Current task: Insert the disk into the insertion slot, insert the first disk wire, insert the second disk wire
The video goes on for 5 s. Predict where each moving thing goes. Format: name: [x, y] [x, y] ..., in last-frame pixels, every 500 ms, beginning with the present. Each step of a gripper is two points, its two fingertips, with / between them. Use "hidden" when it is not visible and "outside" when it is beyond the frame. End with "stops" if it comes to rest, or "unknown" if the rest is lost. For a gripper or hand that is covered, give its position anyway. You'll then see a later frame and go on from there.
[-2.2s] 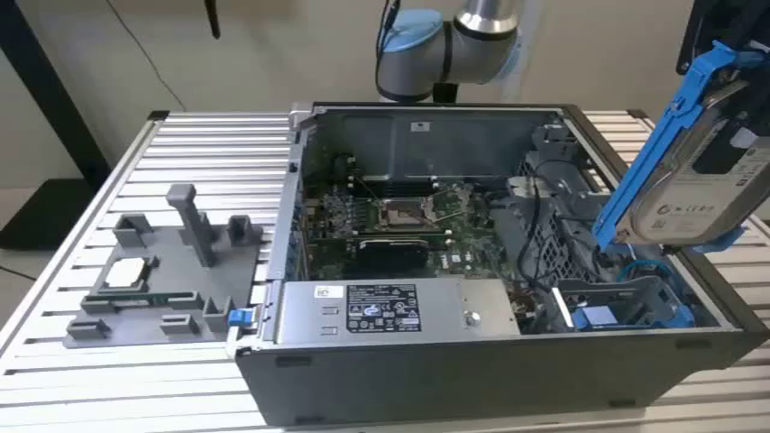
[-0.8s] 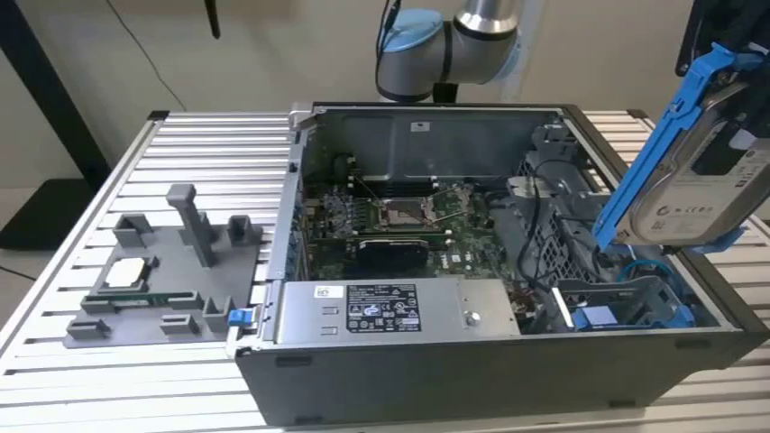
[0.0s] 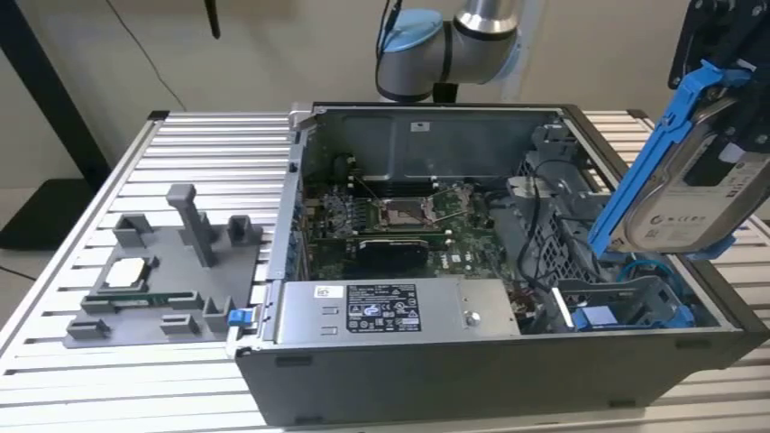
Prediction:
hard disk in blue caddy: [705, 173] [700, 180] [695, 188] [691, 195] [686, 202] [682, 207] [682, 207] [680, 209] [677, 212] [672, 218] [667, 225]
gripper: [688, 169]/[688, 169] [683, 176]/[683, 176] [678, 184]/[678, 184] [673, 194]/[673, 194] [668, 202]/[668, 202] [665, 207]/[665, 207] [665, 207]/[665, 207] [664, 207]/[664, 207] [662, 211]/[662, 211] [657, 218]/[657, 218] [652, 225]/[652, 225]

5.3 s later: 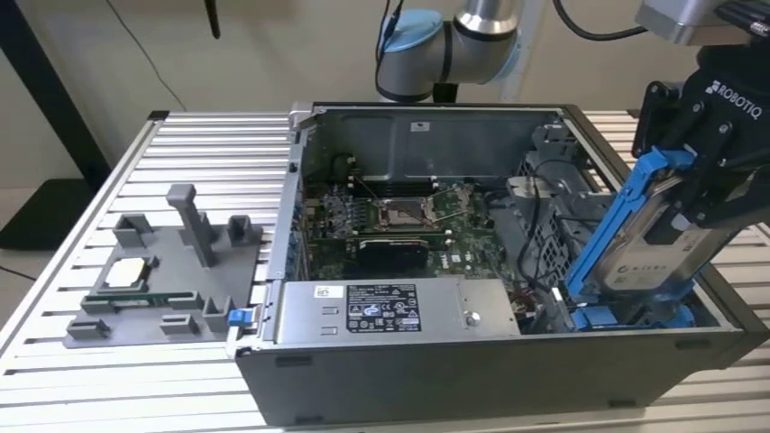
hard disk in blue caddy: [664, 229] [660, 236] [657, 239] [655, 241] [655, 242] [651, 247] [646, 255] [641, 262] [636, 269] [596, 327] [596, 327]
gripper: [649, 229]/[649, 229] [646, 235]/[646, 235] [644, 238]/[644, 238] [641, 239]/[641, 239] [641, 238]/[641, 238] [640, 239]/[640, 239] [637, 244]/[637, 244] [632, 250]/[632, 250] [628, 255]/[628, 255] [613, 210]/[666, 285] [616, 203]/[670, 278]

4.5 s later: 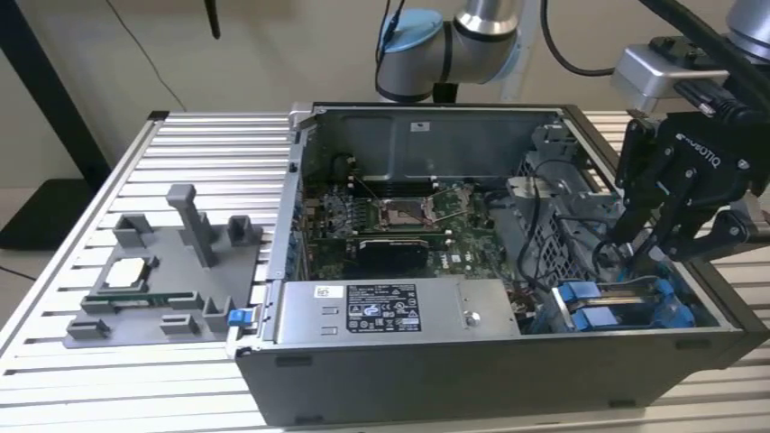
gripper: [613, 210]/[666, 285] [616, 203]/[670, 278] [615, 197]/[667, 271] [612, 193]/[662, 264] [606, 186]/[654, 254] [606, 188]/[652, 255] [604, 188]/[650, 256] [602, 189]/[647, 255] [614, 223]/[620, 232] stops

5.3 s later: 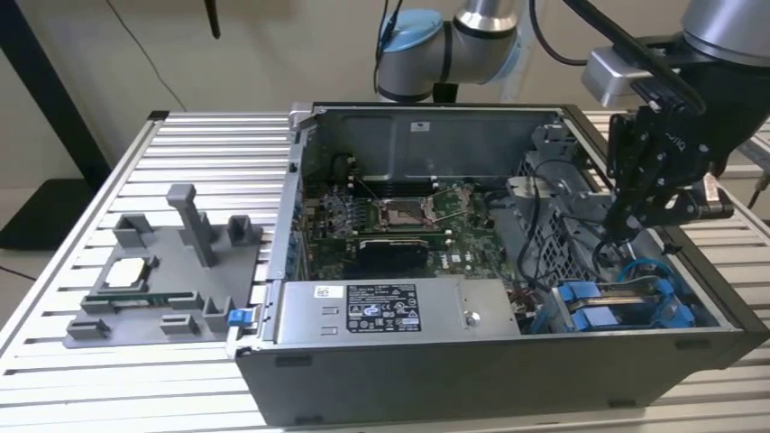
black disk cable: [577, 223] [582, 224] [587, 225] [590, 225] [593, 225] [595, 226] [597, 227] [599, 228] stops
gripper: [617, 230]/[617, 230] [623, 234]/[623, 234] [630, 238]/[630, 238] [636, 244]/[636, 244] [639, 251]/[639, 251] [644, 259]/[644, 259] [644, 259]/[644, 259] [645, 263]/[645, 263] [643, 266]/[643, 266] stops

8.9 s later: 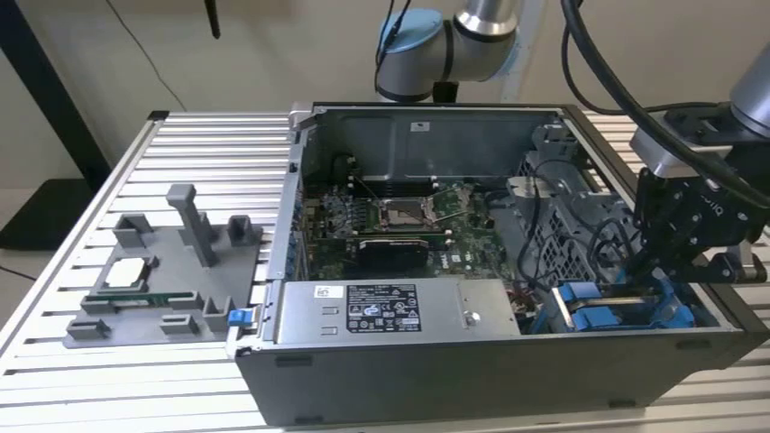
gripper: [640, 278]/[640, 278] [639, 280]/[639, 280] [637, 281]/[637, 281] [627, 234]/[675, 306] [633, 227]/[682, 299] [635, 223]/[686, 295] [637, 218]/[689, 290] [638, 213]/[691, 285] [639, 210]/[692, 281] [648, 206]/[702, 276] [660, 204]/[715, 273]

